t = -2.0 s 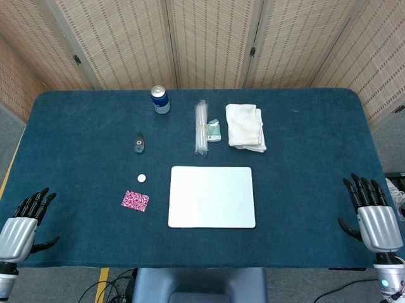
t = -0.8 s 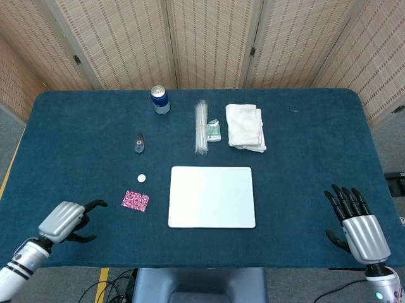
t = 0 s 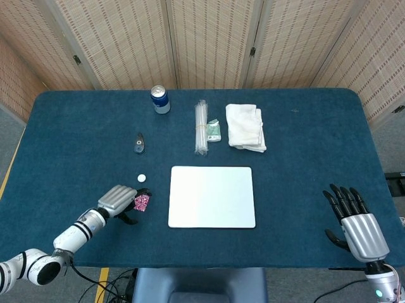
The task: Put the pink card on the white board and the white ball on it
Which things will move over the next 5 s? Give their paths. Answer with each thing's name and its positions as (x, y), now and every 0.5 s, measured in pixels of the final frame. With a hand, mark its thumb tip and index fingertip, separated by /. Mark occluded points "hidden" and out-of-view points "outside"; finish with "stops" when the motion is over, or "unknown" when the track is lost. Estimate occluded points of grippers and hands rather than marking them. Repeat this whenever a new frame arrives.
pink patterned card: (135, 201) (135, 201) (135, 201) (135, 201) (135, 201) (135, 201) (134, 202) (139, 201) (161, 201) (194, 206) (206, 200)
left robot hand: (137, 222)/(151, 194) (134, 213)/(145, 188) (133, 213)/(141, 190) (131, 212)/(138, 192) (131, 210)/(137, 192) (131, 210)/(136, 193) (129, 210)/(134, 194) (134, 209)/(139, 193) (156, 211)/(162, 192) (189, 214)/(194, 197) (201, 207)/(206, 190)
right robot hand: (325, 230)/(323, 191) (325, 229)/(323, 190) (325, 230)/(322, 191) (324, 229)/(321, 191) (324, 228)/(321, 190) (324, 228)/(321, 189) (323, 228)/(320, 190) (323, 231)/(320, 192) (328, 237)/(327, 196) (335, 244)/(336, 203) (340, 239)/(342, 198)

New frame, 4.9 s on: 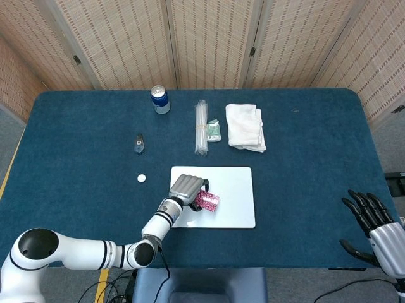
small white round piece: (142, 178) (142, 178) (142, 178) hidden (142, 178) (142, 178) (142, 178) (140, 179) (145, 181) (160, 189) (193, 206)
left robot hand: (201, 208)/(206, 191) (199, 204)/(207, 184) (187, 201)/(192, 185) (159, 196)/(165, 179) (145, 184)/(149, 170) (144, 185)/(146, 172) (143, 185)/(144, 174) (141, 184)/(142, 175) (145, 187)/(146, 177) (161, 195)/(162, 185) (195, 213)/(196, 201)
right robot hand: (340, 240)/(342, 198) (339, 236)/(340, 195) (335, 239)/(334, 198) (329, 241)/(326, 201) (327, 237)/(323, 198) (327, 237)/(323, 198) (326, 237)/(322, 198) (325, 235)/(321, 196) (324, 237)/(319, 198) (327, 244)/(322, 204) (337, 257)/(333, 217)

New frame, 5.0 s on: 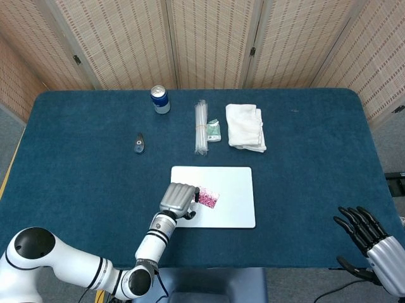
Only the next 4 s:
small white round piece: (193, 206) (208, 204) (214, 201) (214, 200) (210, 197) (205, 195) stops
left robot hand: (195, 213)/(196, 201) (209, 210)/(211, 199) (214, 207)/(216, 196) (215, 206)/(217, 196) (210, 203)/(213, 193) (205, 201)/(208, 191) (206, 204)/(211, 188) (198, 213)/(208, 185) (157, 221)/(166, 182)
right robot hand: (337, 257)/(333, 217) (341, 255)/(339, 215) (341, 252)/(339, 211) (342, 252)/(341, 211) (342, 251)/(340, 210) (342, 249)/(340, 208) (341, 249)/(339, 209) (337, 251)/(334, 211) (329, 248)/(323, 209)

